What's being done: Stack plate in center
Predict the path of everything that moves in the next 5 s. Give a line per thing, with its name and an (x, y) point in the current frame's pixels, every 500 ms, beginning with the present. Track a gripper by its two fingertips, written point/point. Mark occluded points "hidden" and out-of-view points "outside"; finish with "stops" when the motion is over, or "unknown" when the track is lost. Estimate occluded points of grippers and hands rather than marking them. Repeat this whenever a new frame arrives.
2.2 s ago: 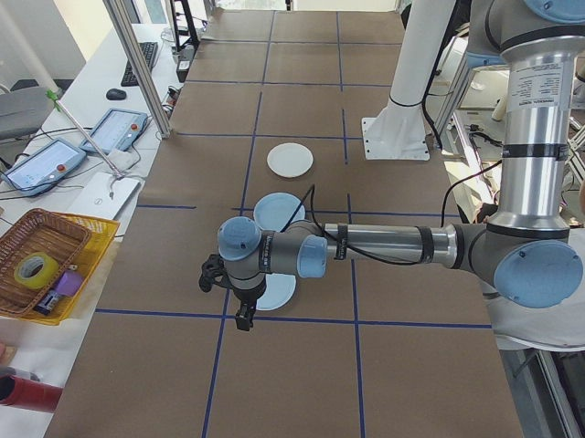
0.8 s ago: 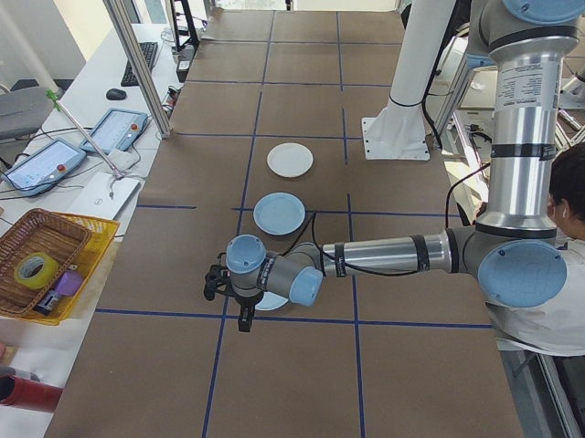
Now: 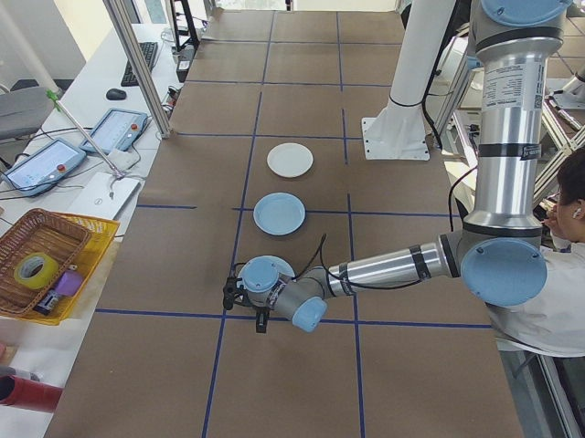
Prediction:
light blue plate: (267, 283) (267, 283) (268, 281) (274, 261) (277, 240) (278, 219) (279, 211) stops
black gripper: (259, 332)/(264, 332) (261, 328)/(267, 328) (263, 321)/(270, 321) (266, 294)/(272, 294) (268, 268)/(274, 268) (270, 244)/(276, 244) (271, 229)/(277, 229) (271, 221)/(277, 221) (275, 203)/(281, 203) (281, 180)/(287, 180) (286, 174)/(291, 174)

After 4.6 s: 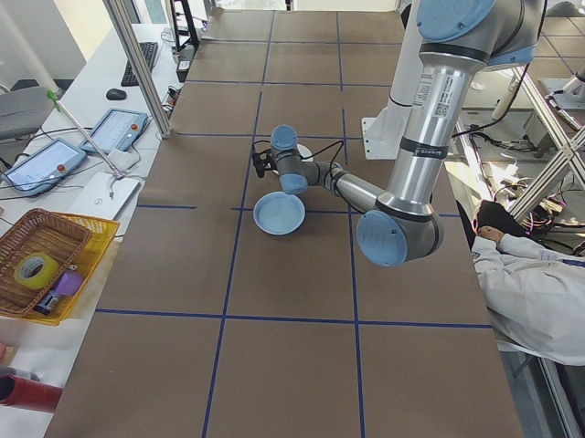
white plate: (290, 160) (289, 159) (288, 158) (287, 161) (284, 174) (282, 186) (281, 198) (280, 209) stops
black gripper: (282, 175)/(288, 175) (287, 174)/(292, 174) (291, 172)/(297, 172) (292, 176)/(298, 176) (284, 194)/(290, 194) (279, 210)/(285, 210) (278, 221)/(284, 222) (277, 233)/(283, 234) (269, 253)/(274, 254) (256, 278)/(263, 278) (250, 305)/(257, 305)

